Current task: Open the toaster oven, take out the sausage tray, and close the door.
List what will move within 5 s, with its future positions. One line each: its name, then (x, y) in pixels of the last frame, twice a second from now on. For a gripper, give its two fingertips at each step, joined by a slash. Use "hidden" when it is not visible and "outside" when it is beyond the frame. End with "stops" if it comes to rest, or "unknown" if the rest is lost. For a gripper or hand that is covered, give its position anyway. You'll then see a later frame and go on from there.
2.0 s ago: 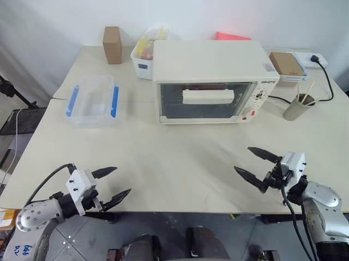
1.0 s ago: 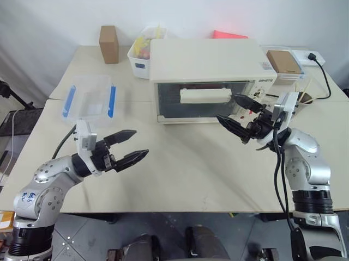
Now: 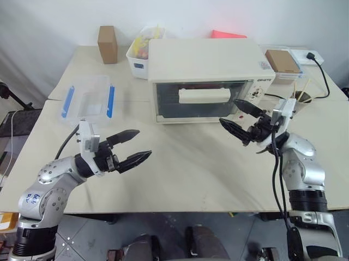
glass oven door with white handle: (200, 101) (198, 108) (201, 118) (204, 128) (198, 138) (198, 142) (194, 142) (191, 143) (189, 141) (187, 139) (187, 139)
metal baking tray: (194, 92) (193, 92) (195, 92) (198, 93) (194, 93) (193, 93) (190, 92) (188, 93) (187, 97) (188, 106) (189, 123)
red sausage: (185, 85) (183, 85) (186, 85) (189, 86) (185, 86) (185, 85) (181, 85) (179, 86) (177, 90) (176, 99) (179, 115)
red sausage: hidden (198, 82) (201, 83) (204, 83) (200, 84) (200, 83) (196, 83) (194, 83) (193, 88) (194, 96) (196, 112)
red sausage: (208, 85) (206, 85) (209, 86) (212, 86) (208, 87) (208, 86) (205, 86) (202, 86) (202, 92) (204, 102) (207, 118)
left gripper: (140, 130)/(152, 151) (140, 125)/(152, 145) (152, 125)/(158, 138) (164, 125)/(165, 131) (170, 132)/(169, 135) (161, 138)/(164, 145) (144, 130)/(159, 149) (147, 118)/(163, 137) (159, 96)/(174, 113) (164, 92)/(174, 106) (156, 96)/(166, 110)
right gripper: (233, 101)/(219, 119) (226, 111)/(210, 134) (240, 130)/(223, 152) (253, 149)/(236, 171) (265, 146)/(244, 167) (233, 109)/(215, 130) (207, 98)/(200, 105) (199, 103)/(198, 107) (195, 108)/(195, 112) (195, 117)/(196, 121) (198, 134)/(200, 139)

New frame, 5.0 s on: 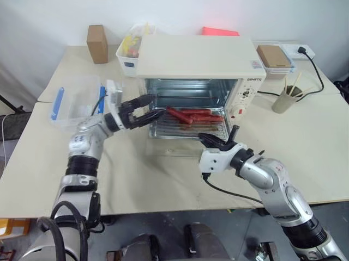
glass oven door with white handle: (187, 139) (190, 139) (187, 139) (187, 139) (187, 139) (189, 139) (193, 136) (199, 119) (205, 101) stops
metal baking tray: (189, 123) (186, 124) (173, 122) (164, 124) (145, 134) (105, 142) (94, 141) (132, 152) (170, 162) (182, 159) (190, 159)
red sausage: (179, 115) (173, 116) (160, 115) (152, 117) (136, 129) (108, 145) (97, 144) (134, 156) (171, 169) (184, 169) (191, 171)
red sausage: (196, 112) (190, 109) (175, 107) (168, 109) (151, 122) (125, 136) (115, 132) (153, 153) (192, 174) (203, 175) (209, 177)
red sausage: (207, 118) (202, 115) (188, 113) (181, 114) (163, 127) (136, 140) (126, 133) (162, 158) (198, 182) (213, 186) (221, 191)
left gripper: (156, 96)/(166, 110) (140, 132)/(137, 136) (150, 124)/(147, 128) (150, 132)/(147, 136) (131, 143)/(129, 146) (98, 154)/(97, 158) (92, 154)/(91, 159) (123, 161)/(122, 165) (155, 168)/(152, 170) (167, 163)/(164, 165) (174, 163)/(171, 164)
right gripper: (198, 134)/(200, 139) (195, 134)/(197, 139) (182, 132)/(186, 136) (182, 131)/(184, 139) (205, 135)/(202, 149) (241, 154)/(243, 156) (227, 146)/(229, 150) (239, 151)/(236, 167) (252, 157)/(243, 185) (255, 166)/(244, 192) (260, 166)/(246, 192)

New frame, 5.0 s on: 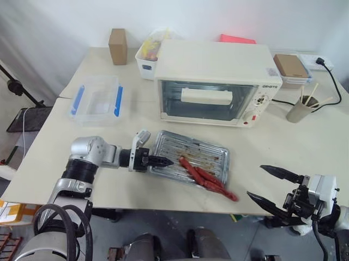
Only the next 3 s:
glass oven door with white handle: (204, 102) (200, 103) (197, 104) (202, 103) (202, 102) (201, 102) (204, 103)
metal baking tray: (190, 159) (185, 164) (181, 170) (183, 171) stops
red sausage: (191, 171) (189, 174) (187, 177) (189, 180) (187, 179) (182, 177) (175, 174)
red sausage: (221, 191) (220, 190) (220, 190) (222, 192) (221, 191) (214, 187) (204, 187)
left gripper: (174, 163)/(171, 164) (167, 169)/(164, 170) (161, 176)/(158, 178) (132, 164)/(135, 183) (132, 164)/(136, 188) (133, 166)/(139, 190) (130, 170)/(135, 194)
right gripper: (260, 166)/(246, 192) (261, 172)/(250, 198) (263, 178)/(253, 204) (263, 190)/(256, 210) (248, 199)/(248, 202) (235, 187)/(236, 191) (243, 189)/(242, 194)

